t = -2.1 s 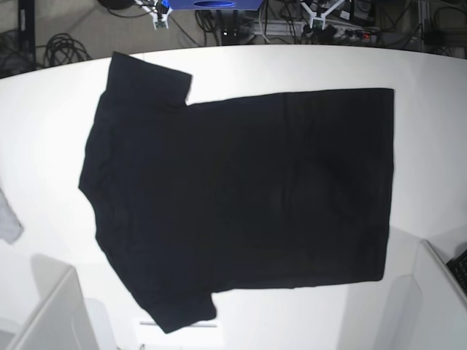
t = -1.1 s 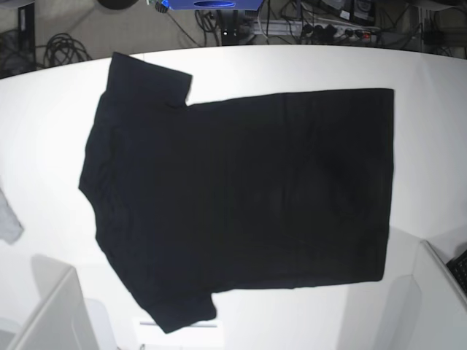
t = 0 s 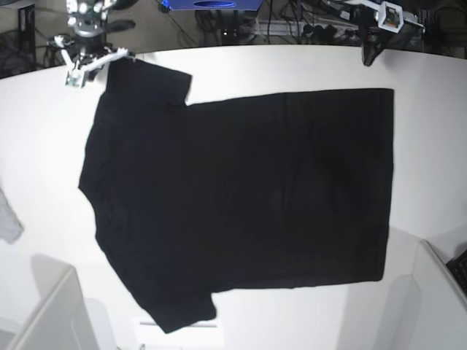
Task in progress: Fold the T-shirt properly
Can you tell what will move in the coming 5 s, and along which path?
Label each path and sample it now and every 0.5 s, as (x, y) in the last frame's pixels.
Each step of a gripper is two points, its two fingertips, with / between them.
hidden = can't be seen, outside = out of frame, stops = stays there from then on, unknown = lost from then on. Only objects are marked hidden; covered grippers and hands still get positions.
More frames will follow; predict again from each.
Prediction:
black T-shirt: (233, 191) (233, 191) (233, 191) (233, 191) (233, 192) (233, 192) (234, 180) (235, 169) (236, 177) (238, 191) (240, 200)
robot's left gripper: (370, 69)/(370, 69) (393, 84)/(393, 84) (414, 81)/(387, 85) (405, 91)/(384, 99) (398, 94)/(377, 103) (380, 110)/(378, 110) (395, 97)/(394, 98) (392, 93)/(391, 93) (389, 118)/(389, 118) (397, 136)/(397, 136) (400, 150)/(399, 151)
robot's right gripper: (89, 85)/(89, 85) (97, 125)/(83, 115) (104, 112)/(90, 103) (117, 109)/(104, 101) (113, 101)/(113, 101) (114, 101)/(113, 100) (101, 87)/(101, 86) (99, 85)/(99, 84) (99, 123)/(98, 122) (104, 164)/(104, 163) (114, 188)/(113, 188)

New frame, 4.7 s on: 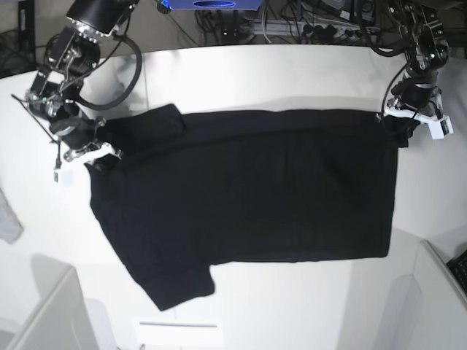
black T-shirt: (239, 196) (241, 202) (242, 203) (243, 204) (244, 205) (244, 206) (244, 206) (244, 206) (239, 198) (233, 187) (233, 186)
robot's left gripper: (398, 141)/(398, 142) (403, 155)/(402, 156) (403, 161)/(403, 162) (413, 169)/(409, 171) (436, 177)/(423, 189) (425, 120)/(415, 133) (420, 138)/(411, 151) (409, 144)/(408, 145) (409, 133)/(409, 133) (409, 120)/(408, 120) (414, 138)/(392, 156)
robot's right gripper: (107, 173)/(107, 173) (116, 194)/(116, 193) (132, 202)/(132, 202) (122, 204)/(120, 202) (89, 188)/(81, 177) (97, 150)/(87, 130) (102, 153)/(94, 133) (100, 145)/(99, 143) (90, 127)/(90, 126) (88, 113)/(87, 112) (88, 114)/(88, 113)

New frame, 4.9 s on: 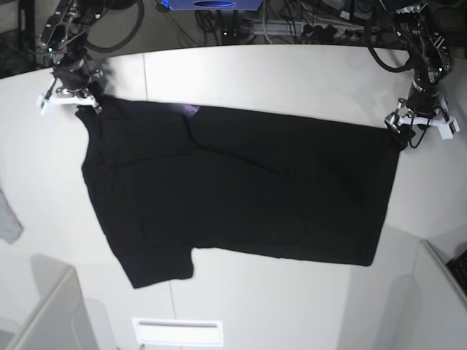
black T-shirt: (233, 187) (232, 181) (231, 174) (232, 153) (233, 140) stops
robot's left gripper: (418, 133)/(396, 152) (392, 150)/(390, 151) (391, 119)/(390, 119) (404, 87)/(403, 88) (403, 79)/(402, 80) (426, 73)/(408, 85) (465, 116)/(451, 126) (465, 140)/(465, 140) outside/(465, 140) outside/(462, 147) (457, 169)/(436, 182)
robot's right gripper: (88, 114)/(88, 113) (88, 114)/(87, 113) (87, 106)/(86, 105) (78, 94)/(78, 93) (78, 85)/(77, 84) (59, 90)/(51, 78) (62, 157)/(52, 146) (102, 225)/(90, 216) (127, 240)/(105, 232) (143, 236)/(121, 229) (133, 229)/(132, 229)

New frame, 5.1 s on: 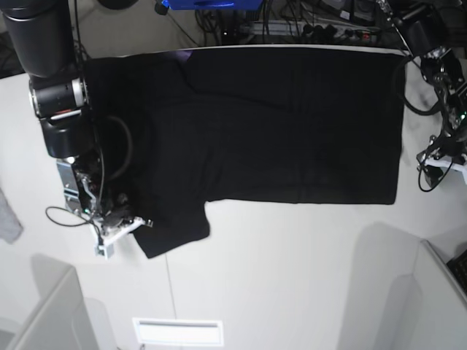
black T-shirt: (233, 138) (233, 138) (233, 138) (233, 138) (232, 135) (232, 133) (233, 126) (233, 116) (232, 109) (232, 101) (233, 96)
robot's left gripper: (452, 173)/(430, 187) (421, 202)/(399, 215) (397, 205)/(374, 214) (385, 204)/(384, 204) (381, 202)/(380, 202) (380, 207)/(379, 207) (389, 187)/(388, 187) (383, 165)/(382, 165) (394, 147)/(393, 147) (397, 135)/(396, 135) (403, 133)/(402, 133)
robot's right gripper: (133, 229)/(133, 229) (134, 229)/(133, 229) (134, 229)/(134, 229) (133, 227)/(133, 227) (122, 225)/(121, 225) (112, 218)/(112, 218) (103, 210)/(103, 210) (85, 192)/(85, 192) (90, 177)/(90, 177) (69, 164)/(69, 164) (64, 139)/(64, 138)

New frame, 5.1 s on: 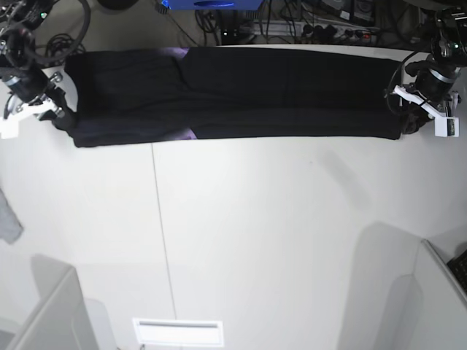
black T-shirt: (233, 95) (235, 95) (235, 95) (236, 98) (237, 116) (238, 134) (239, 141) stops
robot's left gripper: (403, 131)/(402, 131) (400, 117)/(398, 117) (409, 113)/(391, 113) (395, 112)/(395, 112) (384, 110)/(384, 110) (388, 134)/(387, 134) (399, 149)/(398, 149) (443, 150)/(443, 150) (426, 133)/(400, 136) (404, 137)/(382, 140) (397, 134)/(395, 135)
robot's right gripper: (65, 133)/(65, 133) (74, 114)/(74, 114) (72, 115)/(63, 106) (90, 110)/(90, 110) (104, 120)/(103, 120) (104, 156)/(104, 156) (98, 172)/(98, 172) (94, 172)/(94, 172) (107, 162)/(107, 162) (123, 156)/(123, 156) (121, 146)/(121, 146)

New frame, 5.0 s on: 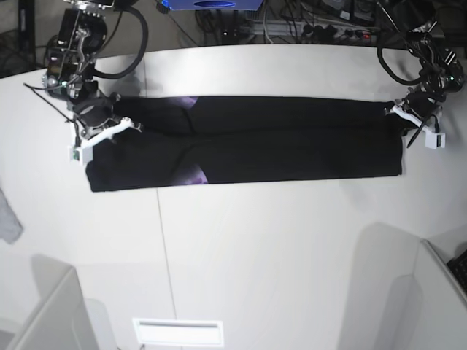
black T-shirt: (242, 141) (267, 139) (252, 139) (241, 139) (234, 140) (227, 140) (223, 140) stops
robot's left gripper: (397, 134)/(395, 135) (411, 130)/(408, 130) (366, 136)/(362, 135) (328, 132)/(324, 131) (302, 133)/(299, 132) (267, 141)/(263, 140) (249, 144)/(245, 143) (249, 144)/(246, 143) (245, 141)/(216, 128) (315, 134)/(315, 134) (395, 119)/(395, 119)
robot's right gripper: (121, 146)/(121, 146) (121, 143)/(121, 143) (121, 143)/(121, 143) (118, 142)/(118, 142) (118, 142)/(117, 142) (117, 142)/(117, 142) (117, 142)/(117, 142) (117, 142)/(117, 142) (117, 142)/(117, 142) (117, 162)/(114, 161) (122, 166)/(100, 154)

